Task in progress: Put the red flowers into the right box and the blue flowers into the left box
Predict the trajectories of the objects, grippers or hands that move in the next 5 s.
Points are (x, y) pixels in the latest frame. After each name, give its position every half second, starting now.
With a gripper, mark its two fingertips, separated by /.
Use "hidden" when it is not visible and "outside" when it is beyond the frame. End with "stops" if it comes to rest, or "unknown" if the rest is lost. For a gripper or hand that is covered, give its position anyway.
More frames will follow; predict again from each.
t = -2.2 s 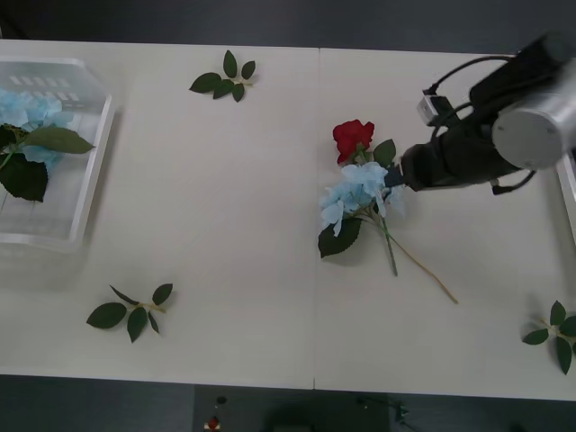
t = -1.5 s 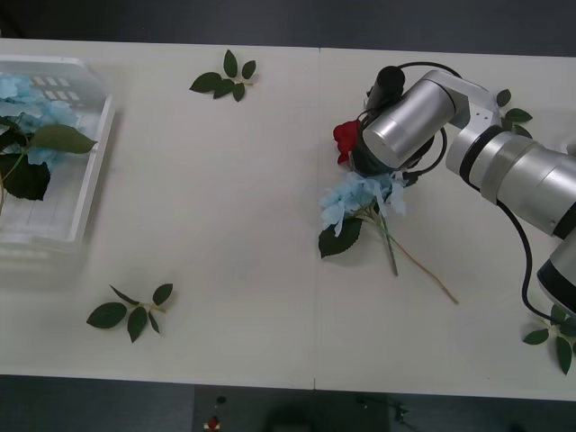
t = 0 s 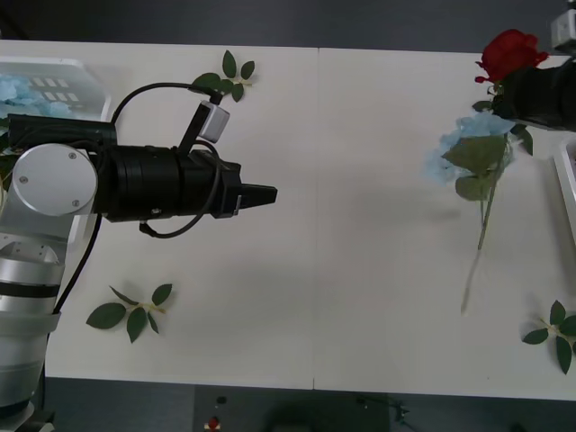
red rose: (504, 112) (453, 139) (402, 166) (406, 173) (407, 175) (410, 182) (422, 173) (469, 167) (506, 162) (506, 162) (500, 160)
blue hydrangea: (472, 180) (426, 194) (381, 207) stops
robot's left gripper: (273, 192)/(242, 171) (266, 203)/(236, 179) (264, 205)/(235, 180) (264, 205)/(235, 181) (264, 206)/(235, 182) (262, 209)/(234, 183) stops
robot's right gripper: (496, 103)/(497, 104) (455, 136)/(456, 136) (420, 125)/(450, 137) (408, 133)/(442, 152) (396, 128)/(433, 147) (401, 146)/(426, 159) (418, 137)/(419, 137) (515, 94)/(518, 95) (483, 127)/(525, 143) (490, 156)/(539, 166) (473, 169)/(509, 175)

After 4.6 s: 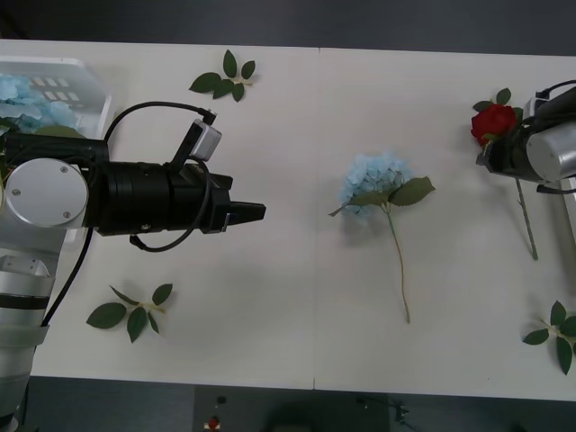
red rose: (506, 162) (499, 159) (517, 147) hidden hidden hidden hidden hidden hidden hidden hidden
blue hydrangea: (383, 210) (383, 210) (383, 210) (383, 210) (383, 210) (383, 210) (383, 210) (383, 210) (383, 210) (378, 209) (365, 188)
robot's left gripper: (262, 209)/(233, 184) (259, 209)/(231, 184) (259, 209)/(230, 184) (258, 208)/(229, 184) (258, 208)/(229, 184) (266, 203)/(240, 178) (277, 193)/(252, 150) (286, 203)/(261, 159) stops
robot's right gripper: (483, 160)/(530, 170) (477, 170)/(505, 175) (495, 166)/(496, 166) outside outside outside (509, 177)/(553, 190) (411, 218)/(457, 217) (360, 228)/(405, 226) (354, 218)/(379, 218) (355, 206)/(355, 206)

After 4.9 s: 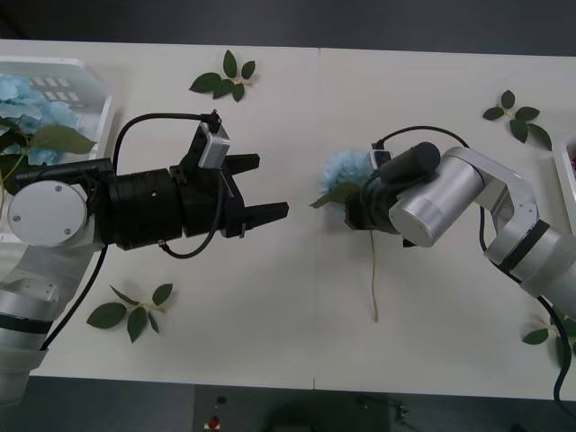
blue hydrangea: (361, 207) (380, 109) (344, 99) (324, 98) (313, 93) (250, 81) (153, 64) (47, 38) hidden hidden hidden
robot's left gripper: (285, 205)/(260, 162) (285, 206)/(260, 163) (313, 231)/(286, 191) (358, 258)/(330, 209) (354, 242)/(338, 216) (347, 223)/(347, 223) (300, 208)/(300, 208) (100, 147)/(100, 147) outside outside (32, 182)/(25, 175)
robot's right gripper: (361, 215)/(362, 215) (379, 122)/(379, 122) (340, 123)/(340, 123) (310, 108)/(310, 108) (303, 118)/(303, 118) (302, 119)/(304, 117) (293, 130)/(312, 108) (351, 131)/(365, 110) (377, 205)/(386, 152) (374, 217)/(379, 156) (374, 217)/(379, 156)

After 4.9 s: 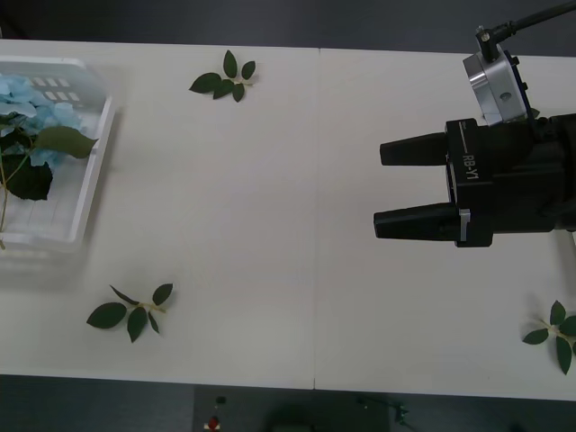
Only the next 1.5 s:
robot's left gripper: outside (176, 219)/(158, 187) (216, 239)/(198, 180) (202, 222)/(182, 170)

